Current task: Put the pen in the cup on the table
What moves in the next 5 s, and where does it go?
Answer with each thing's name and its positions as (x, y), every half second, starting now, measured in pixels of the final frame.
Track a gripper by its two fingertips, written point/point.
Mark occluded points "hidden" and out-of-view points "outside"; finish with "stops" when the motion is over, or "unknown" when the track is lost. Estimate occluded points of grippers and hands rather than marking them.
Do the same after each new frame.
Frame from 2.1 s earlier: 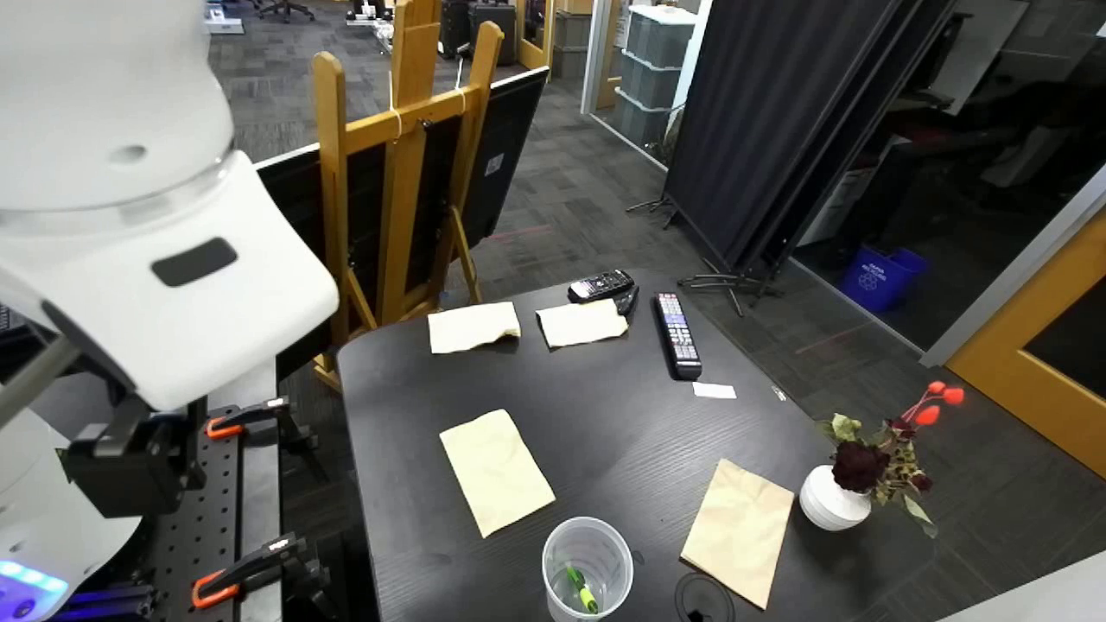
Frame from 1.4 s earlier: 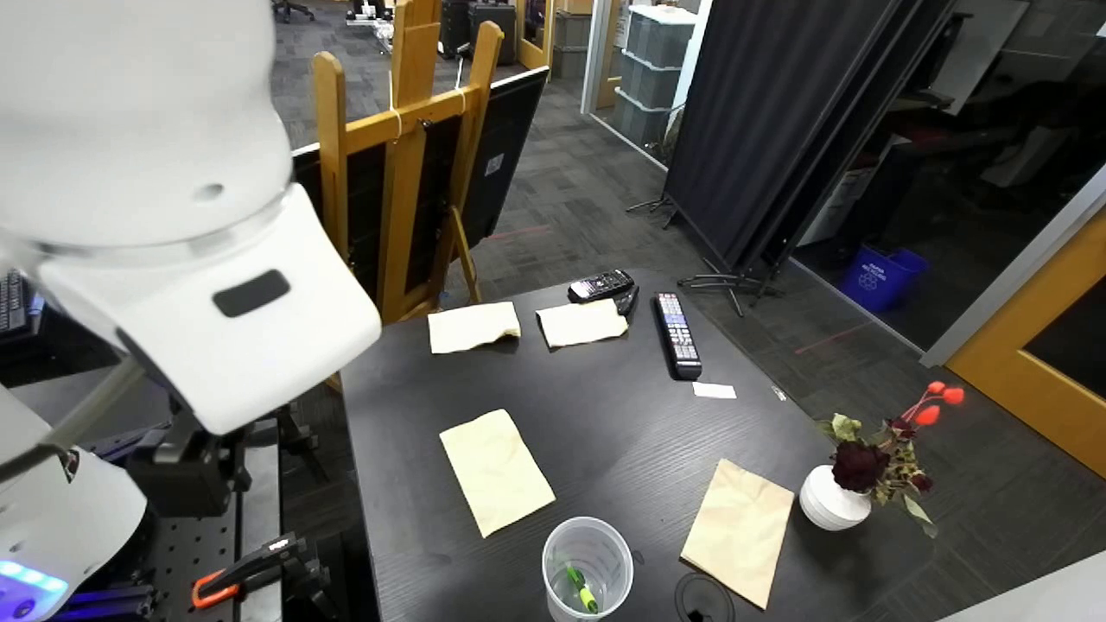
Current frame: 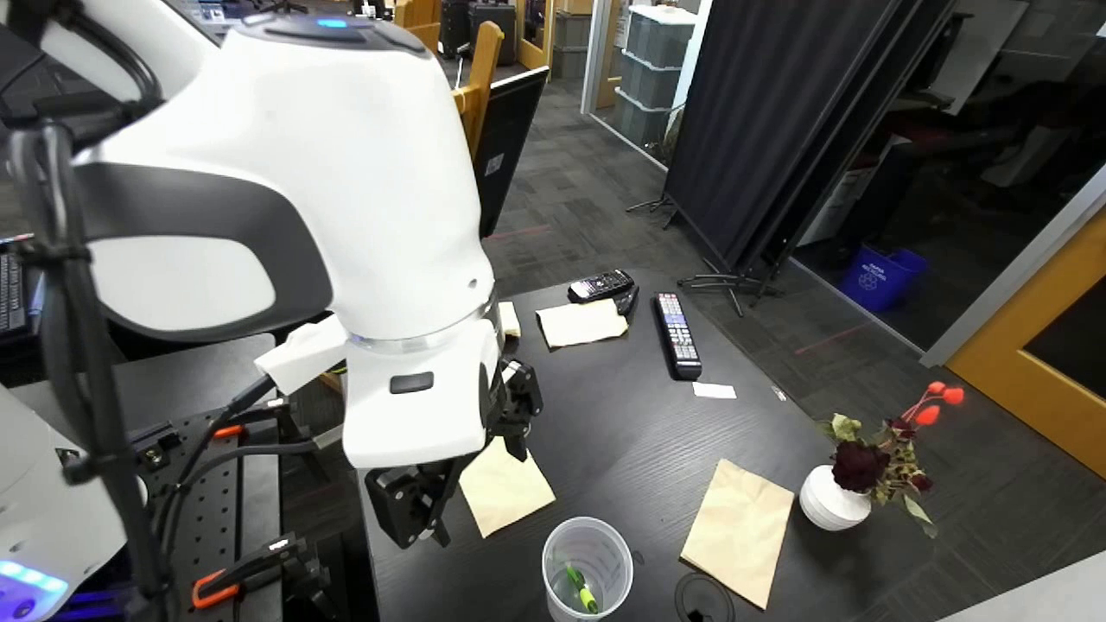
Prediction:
gripper: (448, 535)/(517, 458) (463, 549)/(541, 484) (481, 543)/(558, 478) (505, 543)/(590, 492) (541, 567)/(635, 530) (527, 556)/(611, 528) (534, 547)/(617, 523) (556, 538)/(615, 520) (569, 550)/(620, 533) (577, 572)/(619, 559) (579, 578)/(617, 567)

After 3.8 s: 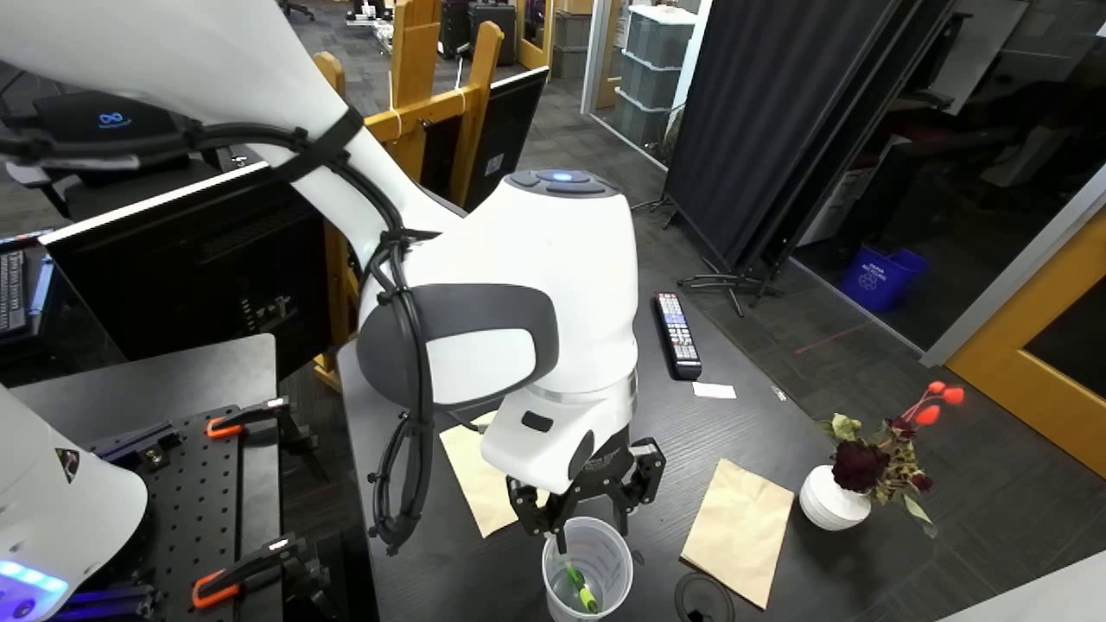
green highlighter pen: (581, 587) (581, 587) (581, 587) (581, 587) (581, 587) (582, 589) (586, 594) (597, 581) (637, 550) (642, 462) (600, 379)
gripper: (566, 544)/(621, 526) (574, 564)/(618, 550) (579, 578)/(619, 566) (579, 578)/(613, 568) (574, 582)/(606, 572) (568, 589)/(602, 580) (579, 600)/(593, 596) (594, 589)/(604, 586) (641, 569)/(651, 564) (667, 477)/(678, 471) (600, 363)/(608, 357)

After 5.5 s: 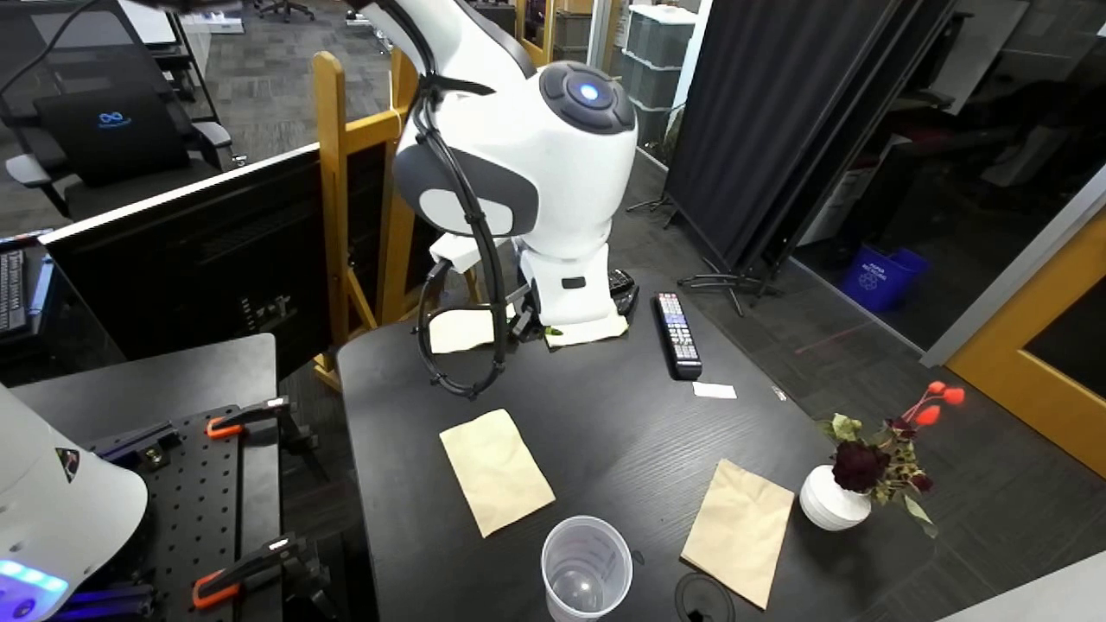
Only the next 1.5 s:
green highlighter pen: (531, 328) (509, 350) (487, 371) (472, 385)
gripper: (539, 335)/(544, 329) (503, 349)/(506, 343) (484, 371)/(486, 365) (485, 385)/(488, 364)

